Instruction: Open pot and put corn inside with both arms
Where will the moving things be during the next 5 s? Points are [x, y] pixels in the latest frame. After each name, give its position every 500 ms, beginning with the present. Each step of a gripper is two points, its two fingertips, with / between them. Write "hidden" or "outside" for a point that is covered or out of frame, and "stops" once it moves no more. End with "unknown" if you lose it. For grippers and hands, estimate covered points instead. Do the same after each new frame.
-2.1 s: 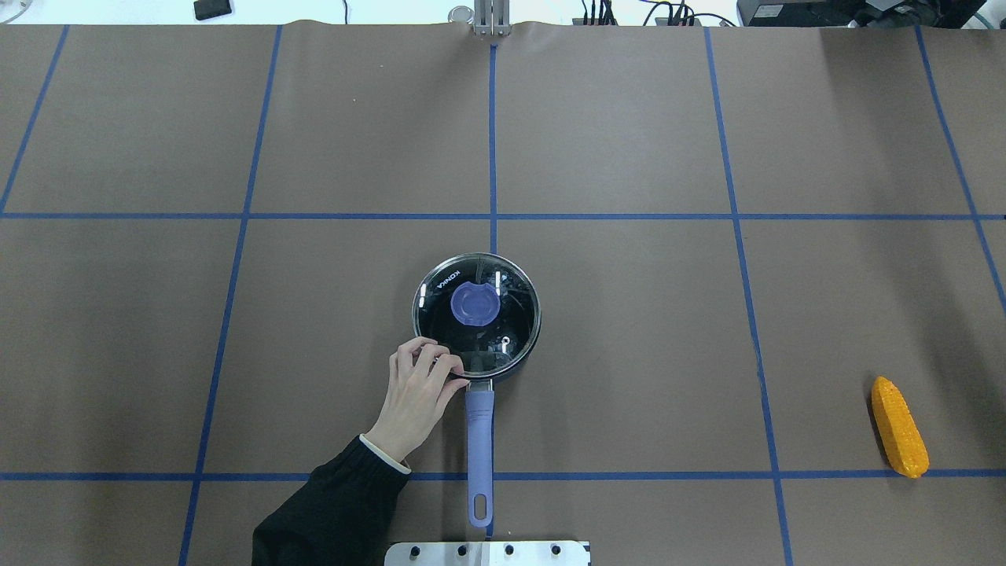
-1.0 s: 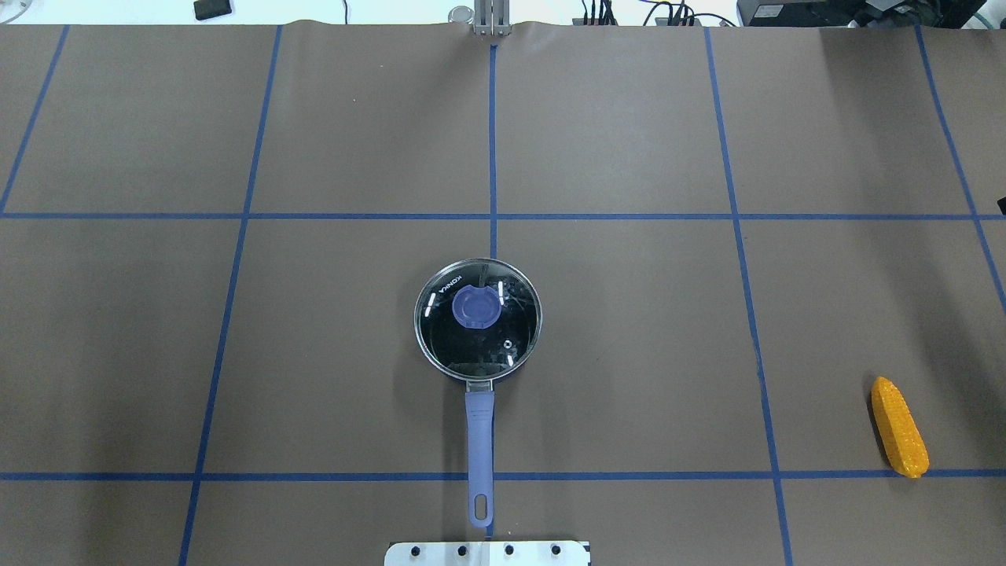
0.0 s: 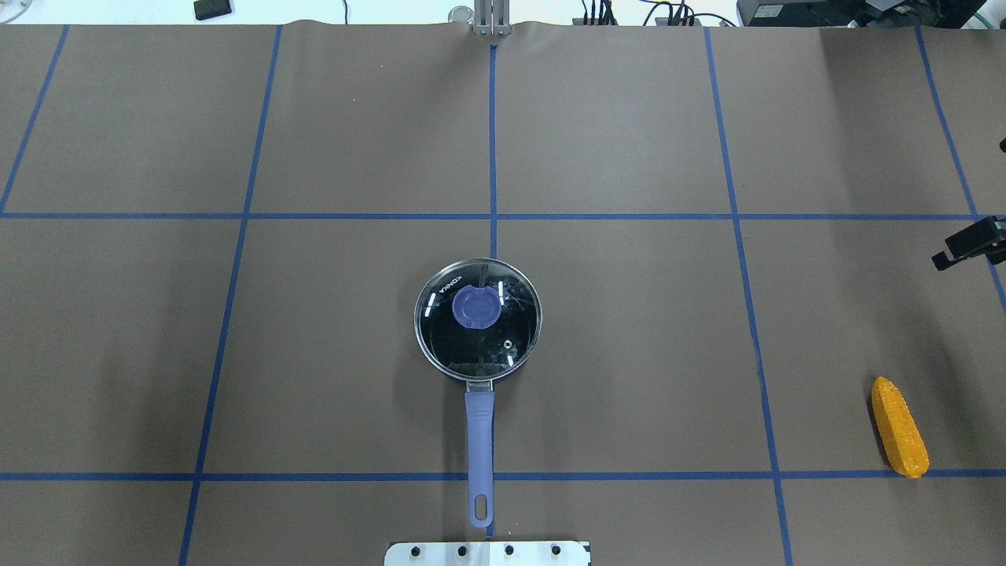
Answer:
yellow corn cob: [899, 426] [899, 426] [899, 426] [899, 426] [899, 426] [899, 426] [897, 425] [891, 421] [883, 414] [856, 365] [838, 303]
robot's left gripper: outside outside [3, 175]/[65, 170] [68, 182]/[133, 175] [101, 188]/[169, 180] [109, 190]/[177, 183] [112, 190]/[180, 183] [118, 192]/[186, 185] [156, 185]/[227, 175] [258, 224]/[330, 213] [339, 258]/[410, 245]
robot's right gripper: [936, 267]/[985, 261] [912, 321]/[960, 315] [908, 356]/[956, 350] [878, 371]/[930, 365] [866, 395]/[919, 388] [867, 409]/[918, 401] [869, 416]/[902, 410] [870, 415]/[893, 411] [862, 404]/[885, 400] [831, 353]/[854, 350] [816, 291]/[840, 289]

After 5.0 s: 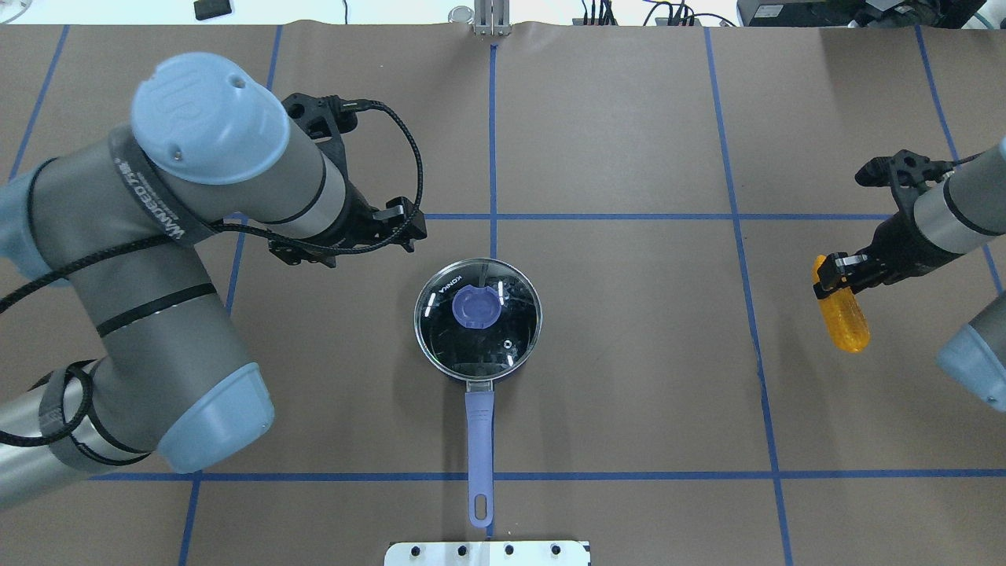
glass lid with blue knob: [478, 319] [478, 319] [478, 319] [478, 319] [478, 319] [478, 319] [465, 320] [425, 322] [362, 316] [278, 307] [214, 302]
yellow corn cob: [839, 305] [817, 275] [812, 267] [811, 266] [812, 265] [812, 264] [799, 256] [763, 232] [715, 222] [633, 242] [553, 268]
robot's left gripper: [333, 257]/[405, 243] [391, 279]/[462, 267] [432, 285]/[500, 275] [439, 292]/[504, 284] [445, 310]/[508, 304] [452, 313]/[503, 309] [458, 312]/[504, 310] [415, 316]/[462, 317] [336, 307]/[383, 313] [251, 295]/[295, 305] [174, 287]/[215, 300]
robot's right gripper: [819, 295]/[842, 293] [794, 260]/[819, 259] [788, 253]/[813, 252] [789, 252]/[814, 251] [789, 251]/[814, 250] [789, 250]/[814, 250] [784, 246]/[808, 246] [742, 216]/[769, 216] [698, 202]/[726, 202] [612, 220]/[641, 222] [531, 250]/[561, 252]

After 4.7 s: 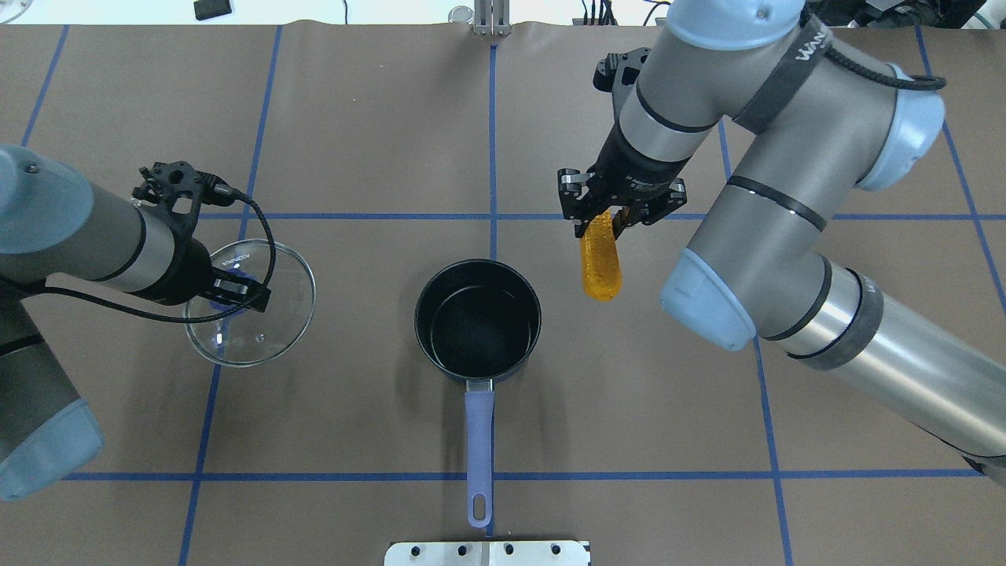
glass lid with blue knob: [250, 303] [193, 301] [156, 304] [140, 303] [132, 303] [107, 309] [86, 312] [87, 312] [93, 310] [98, 307] [101, 307]
yellow corn cob: [599, 255] [528, 275] [489, 287] [480, 309] [475, 321] [475, 331] stops
robot's left gripper: [223, 292]/[266, 303] [156, 285]/[196, 299] [126, 292]/[163, 305] [106, 291]/[141, 304] [102, 291]/[138, 304] [76, 297]/[111, 312] [51, 300]/[84, 316] [57, 301]/[89, 316] [65, 297]/[97, 313] [70, 294]/[102, 309] [70, 292]/[104, 308]
robot's right gripper: [582, 231]/[612, 233] [503, 256]/[532, 258] [471, 266]/[499, 267] [466, 288]/[493, 287] [460, 300]/[487, 299] [453, 242]/[517, 242] [570, 178]/[632, 179] [702, 160]/[760, 156] [740, 159]/[797, 154] stops

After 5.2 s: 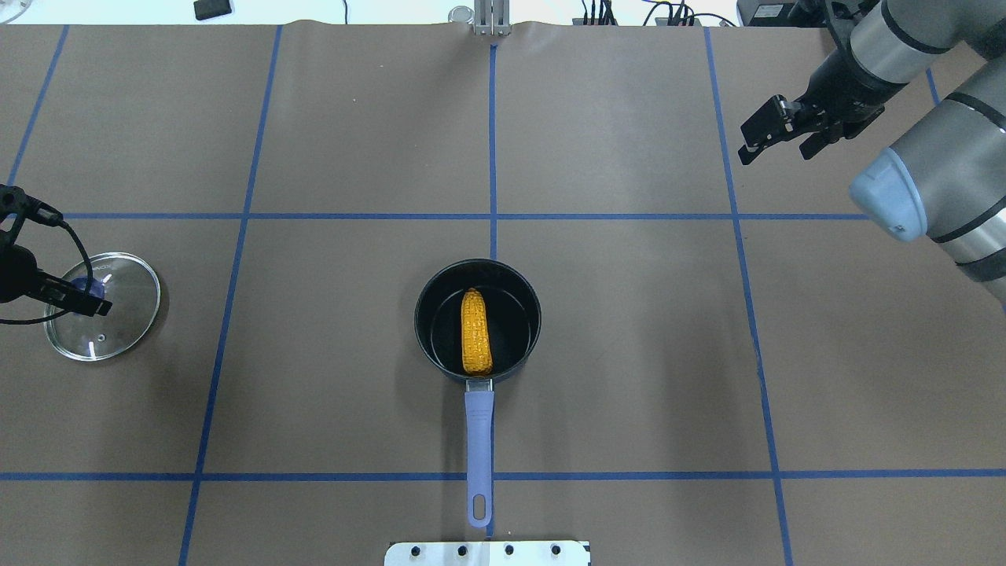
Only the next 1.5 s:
robot's left gripper: [69, 291]/[106, 308] [17, 256]/[63, 275] outside outside
robot's right gripper: [744, 160]/[800, 154] [787, 140]/[843, 139] [905, 150]/[961, 148] outside

